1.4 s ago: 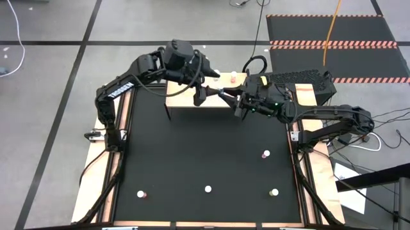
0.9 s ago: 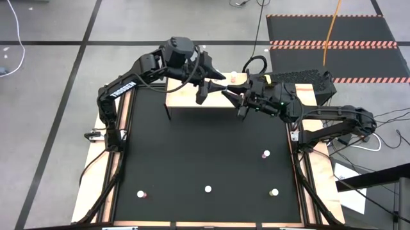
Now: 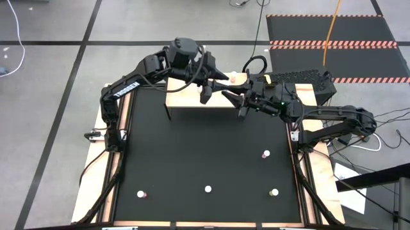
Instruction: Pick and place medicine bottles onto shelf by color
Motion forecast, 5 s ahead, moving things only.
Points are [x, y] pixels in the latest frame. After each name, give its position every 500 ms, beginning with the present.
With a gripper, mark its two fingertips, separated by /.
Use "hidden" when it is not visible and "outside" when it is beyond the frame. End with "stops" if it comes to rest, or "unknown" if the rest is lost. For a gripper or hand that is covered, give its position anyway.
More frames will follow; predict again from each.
teal medicine bottle with white cap: hidden hidden hidden [222, 76] [219, 80] [217, 84] stops
left gripper: [229, 79]/[230, 88] [228, 74]/[229, 83] [226, 70]/[228, 79] [224, 68]/[226, 76] [222, 73]/[224, 79] [219, 78]/[221, 83] [218, 80]/[220, 86] [218, 79]/[220, 86] [218, 82]/[221, 91] [220, 92]/[222, 102] [221, 101]/[223, 113]
right gripper: [227, 86]/[221, 91] [229, 85]/[223, 91] [230, 84]/[225, 90] [233, 83]/[228, 90] [240, 85]/[235, 92] [247, 88]/[242, 95] [251, 89]/[247, 96] [251, 89]/[247, 96] [251, 92]/[246, 99] [249, 99]/[245, 105] [248, 105]/[244, 112]

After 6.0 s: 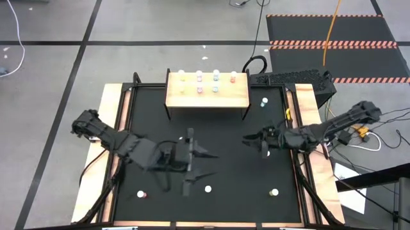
orange medicine bottle with white cap: [208, 189] [208, 189] [208, 189] [208, 189] [208, 189] [208, 190] [211, 180] [220, 137] [229, 93] [231, 84] [233, 78]
left gripper: [219, 157]/[217, 172] [201, 174]/[195, 191] [204, 174]/[201, 190] [207, 179]/[205, 194] [208, 184]/[207, 195] [209, 187]/[208, 194] [212, 176]/[211, 184] [222, 132]/[222, 140] [231, 87]/[232, 94] [233, 80]/[235, 85] [235, 75]/[236, 79]
right gripper: [243, 137]/[242, 142] [238, 153]/[238, 159] [236, 165]/[235, 171] [235, 165]/[233, 170] [235, 163]/[233, 169] [236, 162]/[234, 168] [239, 158]/[238, 164] [252, 137]/[250, 144] [269, 111]/[266, 117] [280, 96]/[276, 101] [290, 85]/[285, 89]

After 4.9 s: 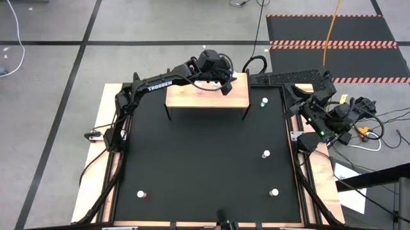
left gripper: [234, 74]/[236, 79] [235, 77]/[236, 82] [235, 80]/[236, 85] [235, 82]/[237, 88] [235, 80]/[238, 89] [236, 72]/[240, 84] [228, 61]/[232, 72] [196, 76]/[201, 84] [175, 125]/[180, 137] [181, 151]/[185, 162] [182, 174]/[184, 185]
right gripper: [290, 85]/[284, 89] [293, 84]/[287, 87] [295, 83]/[289, 86] [297, 82]/[291, 85] [297, 82]/[291, 85] [297, 82]/[291, 85] [290, 86]/[285, 89] [265, 106]/[261, 111] [242, 131]/[241, 137] [244, 133]/[243, 138] [238, 141]/[237, 145]

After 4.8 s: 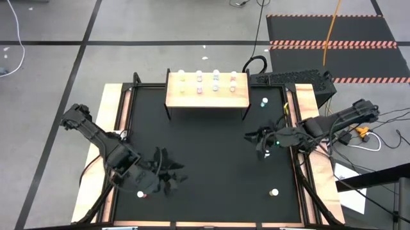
pink medicine bottle with white cap: [142, 194] hidden hidden [142, 194] hidden hidden [142, 194] [151, 189] [177, 167] [214, 126] [229, 102]
left gripper: [184, 166]/[188, 178] [179, 185]/[179, 197] [162, 189]/[160, 203] [147, 186]/[144, 201] [145, 187]/[143, 201] [145, 188]/[143, 199] [145, 190]/[143, 198] [154, 186]/[152, 194] [180, 164]/[177, 172] [217, 124]/[214, 131] [231, 99]/[227, 105]
right gripper: [245, 134]/[244, 138] [228, 152]/[227, 156] [220, 158]/[218, 162] [219, 157]/[218, 161] [220, 158]/[218, 163] [221, 158]/[219, 163] [221, 158]/[219, 162] [228, 150]/[227, 155] [246, 132]/[245, 136] [258, 121]/[257, 127] [269, 103]/[266, 107]

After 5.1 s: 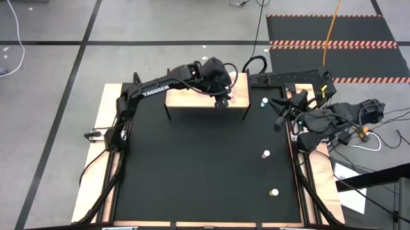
right gripper: [271, 98]/[268, 103] [268, 96]/[266, 101] [268, 98]/[265, 102] [267, 100]/[265, 104] [267, 102]/[264, 106] [266, 103]/[263, 107] [265, 104]/[263, 107] [264, 105]/[261, 109] stops

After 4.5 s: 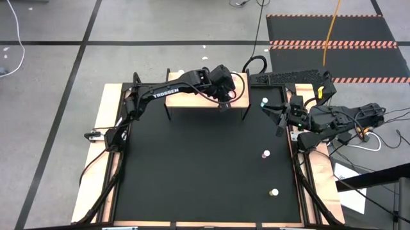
left gripper: [234, 92]/[230, 98] [234, 92]/[230, 98] [232, 91]/[228, 98] [231, 91]/[225, 100] [231, 95]/[224, 103] [230, 94]/[223, 103] [229, 93]/[222, 103] [228, 93]/[221, 103] [221, 91]/[214, 101] [217, 86]/[211, 98] [215, 81]/[210, 94]
right gripper: [264, 105]/[261, 109] [263, 106]/[261, 111] [263, 107]/[261, 111] [263, 107]/[261, 111] [263, 107]/[261, 111] [254, 104]/[253, 109] [245, 101]/[245, 106] [236, 98]/[238, 103] [228, 95]/[228, 100] stops

